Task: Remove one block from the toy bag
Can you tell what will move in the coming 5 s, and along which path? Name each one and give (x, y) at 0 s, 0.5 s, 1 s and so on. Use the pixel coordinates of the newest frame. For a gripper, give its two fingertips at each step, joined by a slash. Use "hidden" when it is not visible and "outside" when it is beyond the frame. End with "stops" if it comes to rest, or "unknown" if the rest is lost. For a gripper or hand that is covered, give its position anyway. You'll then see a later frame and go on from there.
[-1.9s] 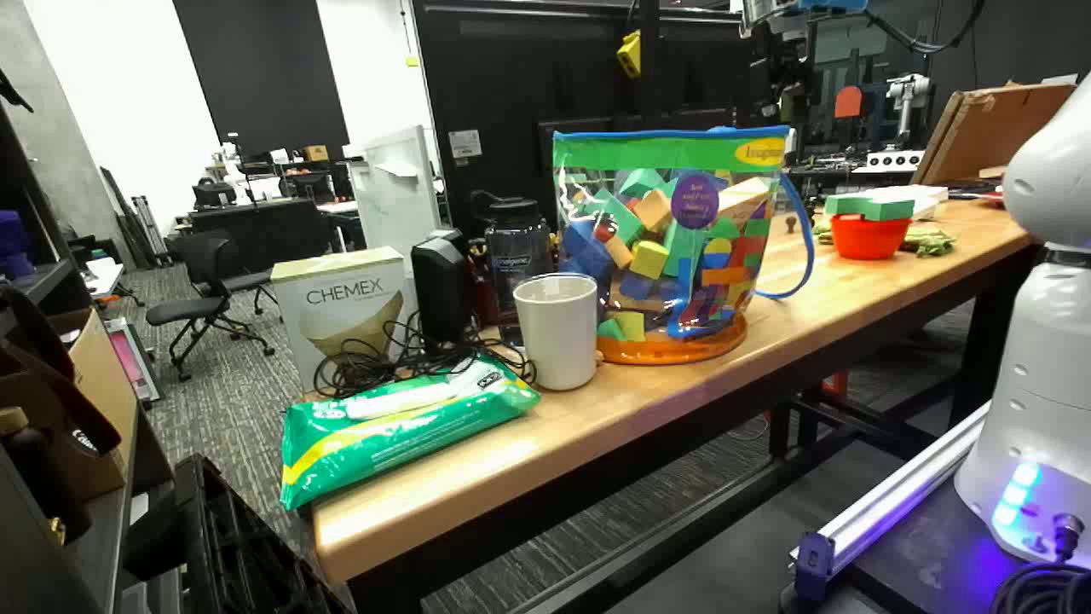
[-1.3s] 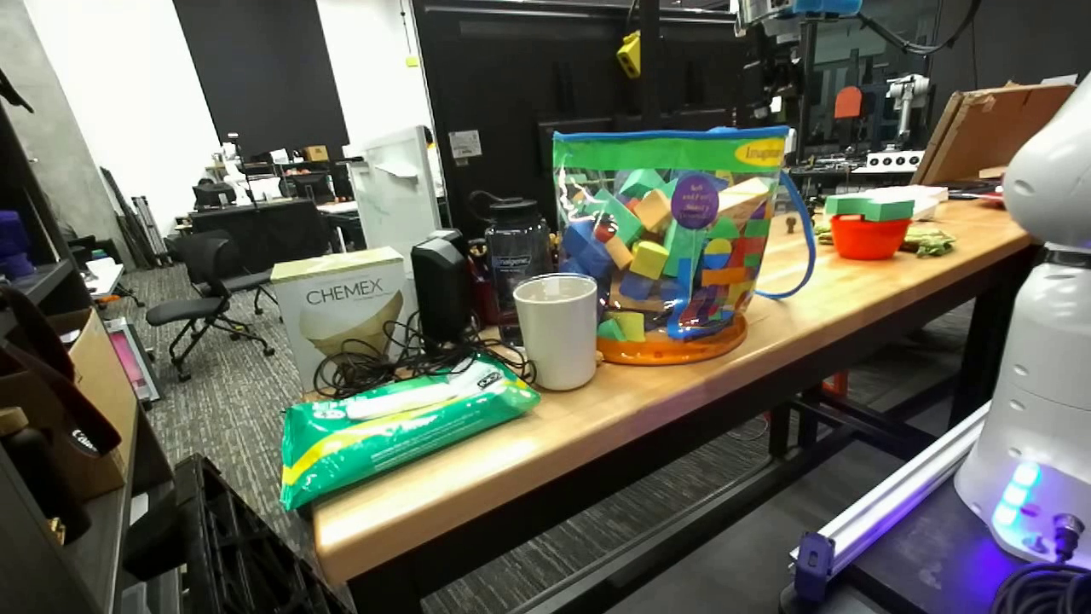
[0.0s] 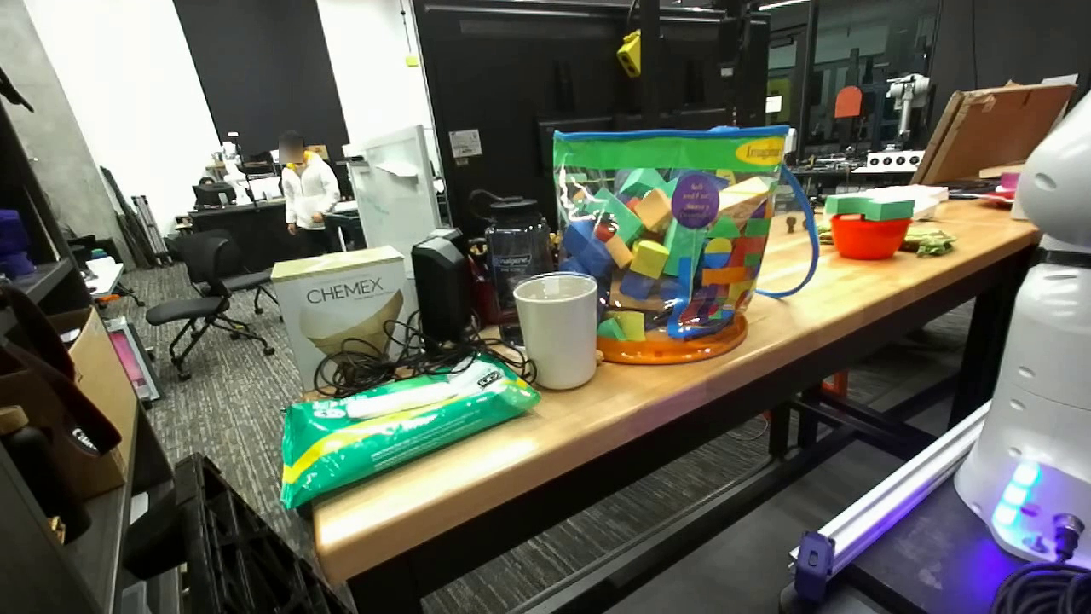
black robot gripper: (716, 87)/(759, 84) (696, 57)/(737, 57) (680, 70)/(725, 68) (670, 99)/(719, 96) (661, 129)/(714, 124) (660, 157)/(711, 150) (654, 168)/(705, 161) (648, 169)/(699, 162) (639, 175)/(691, 168) (632, 182)/(684, 175) (636, 184)/(670, 178)

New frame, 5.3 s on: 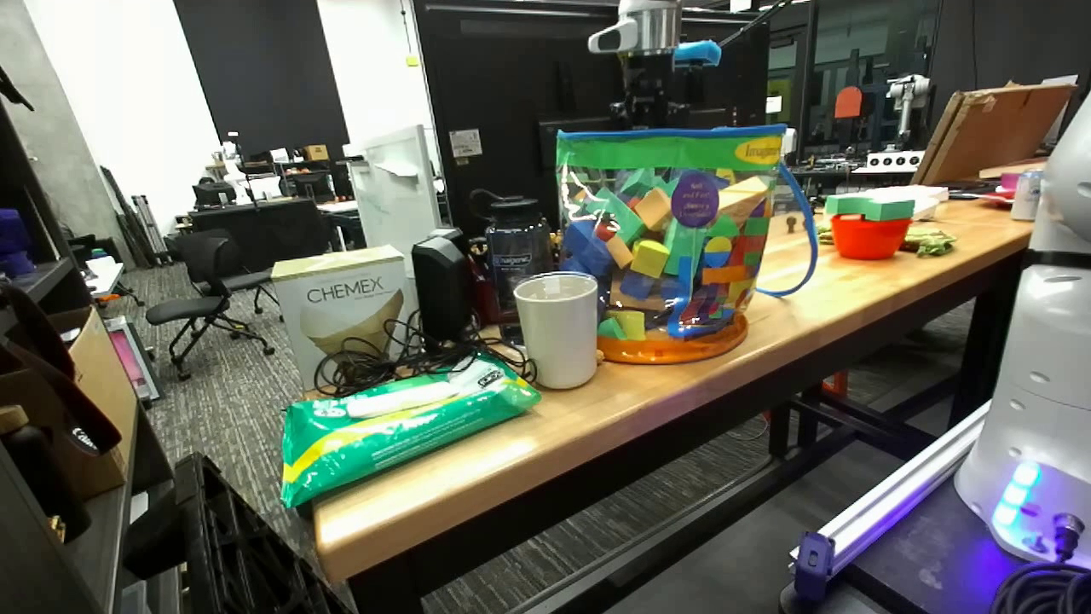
green triangular block: (644, 186) (646, 186) (647, 186) (648, 180) (650, 148) (652, 116) (672, 83) (697, 66) (724, 113) (750, 159) (768, 196)
black robot gripper: (641, 184)/(661, 179) (643, 181)/(661, 177) (646, 178)/(660, 174) (648, 168)/(660, 165) (650, 132)/(661, 130) (652, 96)/(663, 94) (676, 64)/(686, 63) (704, 49)/(714, 49) (731, 98)/(741, 96) (758, 147)/(767, 144) (775, 183)/(784, 180)

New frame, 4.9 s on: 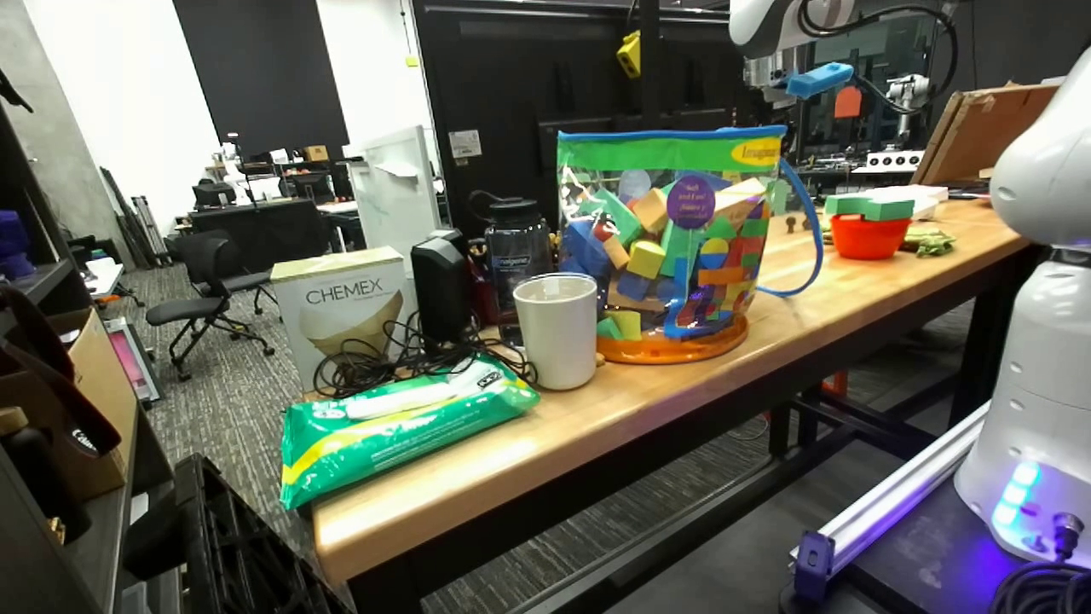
green triangular block: (767, 194) (776, 208) (788, 203) (784, 222) (779, 240) (776, 258) stops
black robot gripper: (774, 181)/(782, 177) (783, 196)/(791, 192) (791, 189)/(799, 186) (783, 179)/(801, 174) (776, 168)/(803, 161) (768, 156)/(804, 147) (754, 113)/(790, 107) (739, 69)/(777, 68) (726, 27)/(764, 27) outside outside

